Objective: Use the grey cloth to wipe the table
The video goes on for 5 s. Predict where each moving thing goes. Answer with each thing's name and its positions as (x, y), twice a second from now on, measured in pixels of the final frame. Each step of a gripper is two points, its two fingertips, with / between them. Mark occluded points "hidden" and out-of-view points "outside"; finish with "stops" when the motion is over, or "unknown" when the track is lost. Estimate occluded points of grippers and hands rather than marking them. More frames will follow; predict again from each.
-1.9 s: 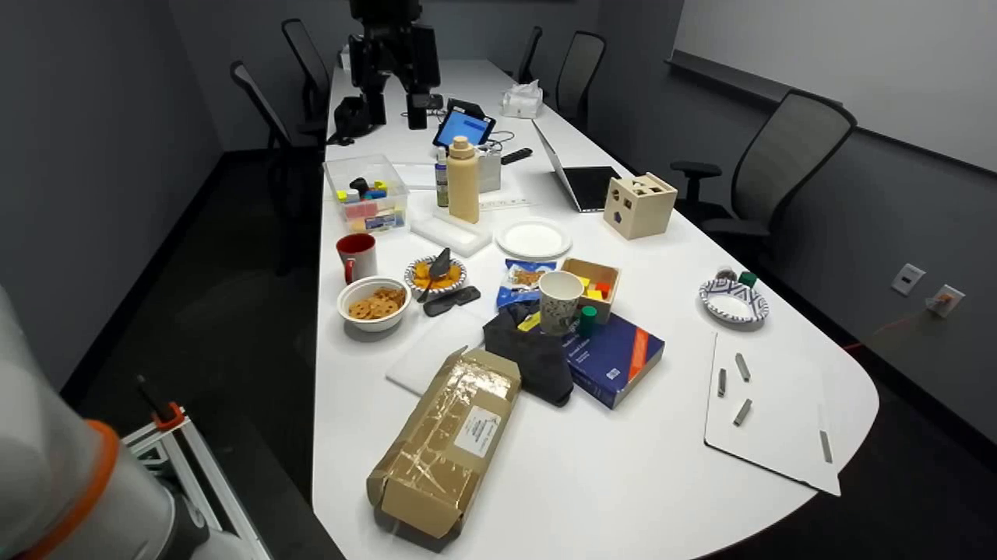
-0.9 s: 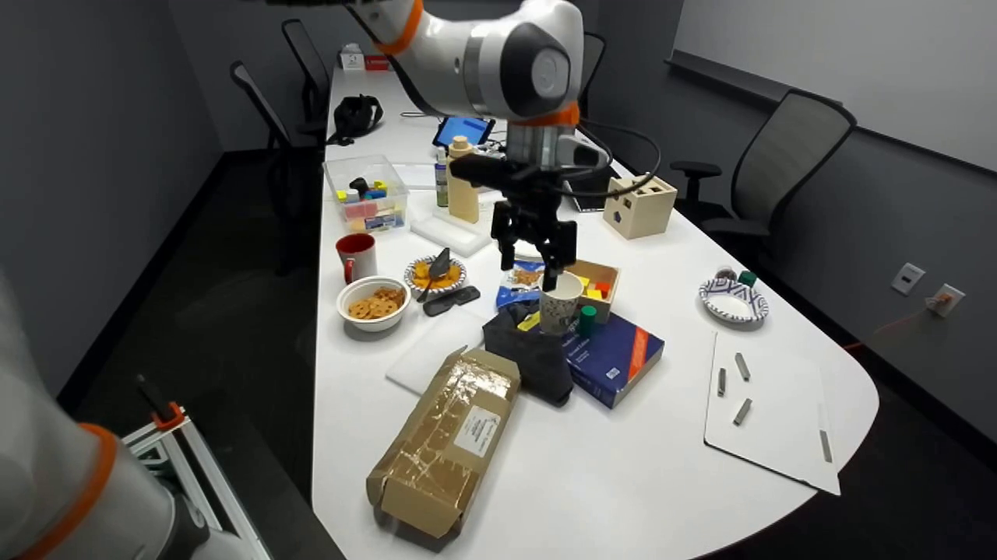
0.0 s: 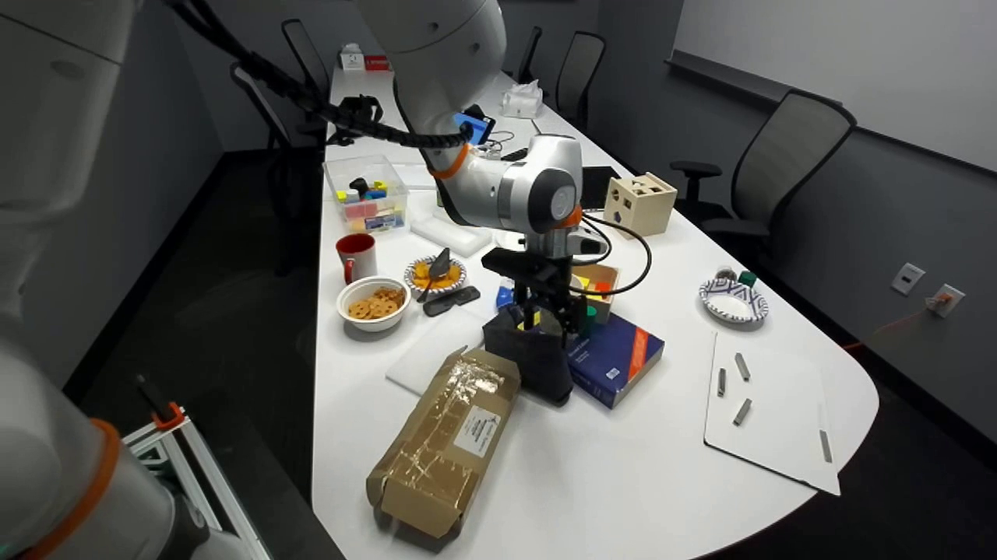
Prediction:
dark grey cloth: (530, 355) (530, 355) (529, 355) (523, 348) (486, 333) (428, 327) (400, 352) (395, 366) (392, 385) (390, 403) (402, 396)
gripper: (566, 348)/(530, 330) (560, 354)/(526, 339) (550, 355)/(535, 348) (545, 344)/(543, 343) (482, 300)/(480, 299) (410, 299)/(408, 299) (401, 314)/(400, 313) (379, 340)/(378, 339) (365, 382)/(364, 381) (377, 408)/(376, 407) (390, 405)/(389, 404)

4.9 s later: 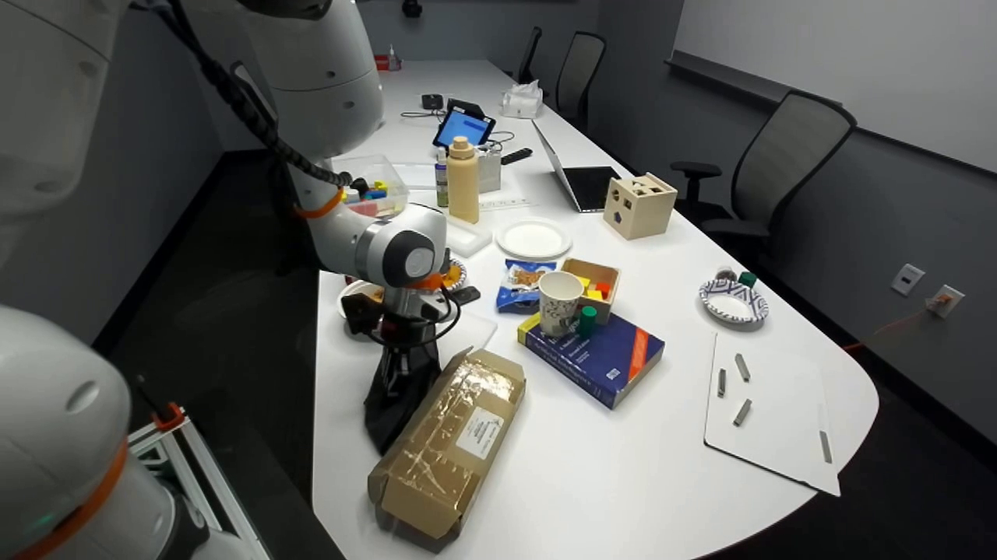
dark grey cloth: (400, 398) (411, 384) (386, 373) (391, 382) (412, 380) (423, 367) (392, 371) (385, 381) (405, 389) (430, 364) (385, 374)
flat white pad: (444, 348) (459, 342) (456, 339) (458, 340) (470, 334) (476, 328) (473, 329) (473, 329) (477, 328) (496, 319) (496, 319)
gripper: (389, 405)/(389, 404) (399, 386)/(399, 385) (370, 369)/(369, 368) (371, 381)/(371, 379) (400, 382)/(400, 380) (417, 365)/(417, 364) (378, 361)/(377, 360) (352, 383)/(352, 382) (388, 387)/(389, 386) (417, 363)/(417, 362) (366, 361)/(366, 359)

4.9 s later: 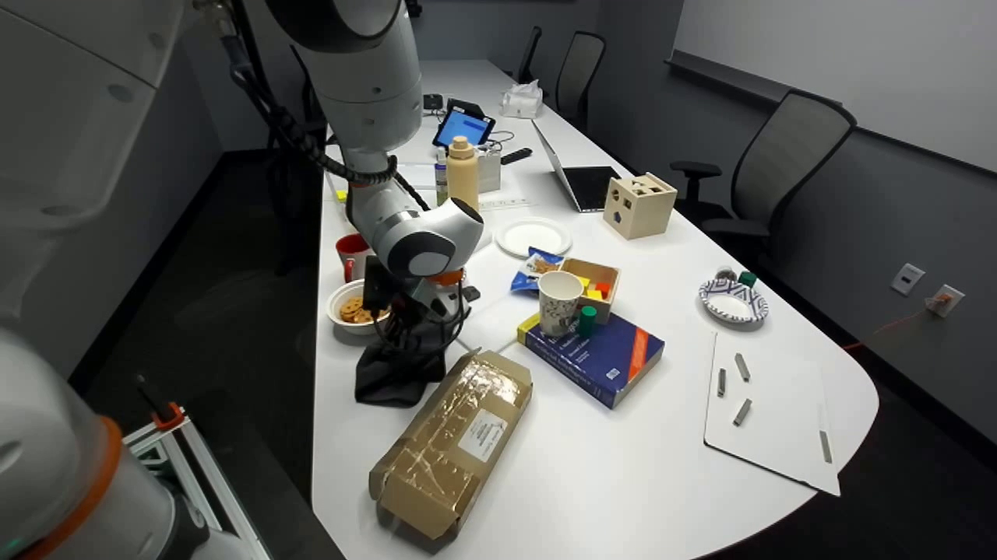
dark grey cloth: (400, 366) (349, 394) (377, 398) (394, 382) (408, 369) (396, 376) (387, 379) (396, 361) (382, 327) (391, 298) (429, 293)
gripper: (383, 359)/(383, 357) (329, 381)/(329, 379) (365, 395)/(365, 394) (396, 385)/(396, 384) (392, 365)/(392, 363) (356, 373)/(356, 372) (376, 378)/(376, 377) (389, 344)/(390, 343) (383, 292)/(383, 291) (398, 264)/(398, 263) (433, 252)/(434, 250)

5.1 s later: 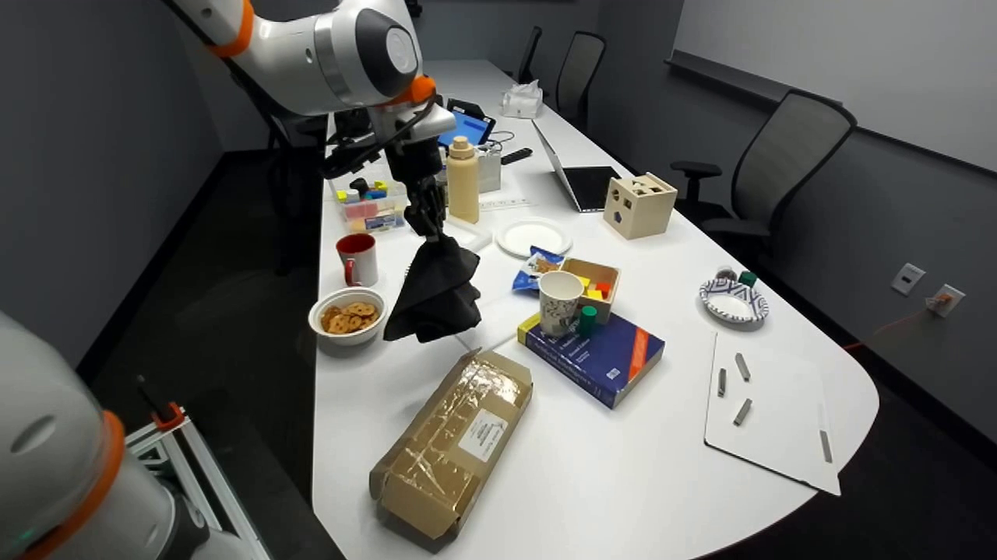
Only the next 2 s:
dark grey cloth: (435, 292) (481, 309) (489, 319) (495, 330) (498, 338)
gripper: (441, 253)/(441, 252) (494, 270)/(495, 269) (520, 295)/(520, 294) (532, 309)/(533, 300) (521, 306)/(522, 285)

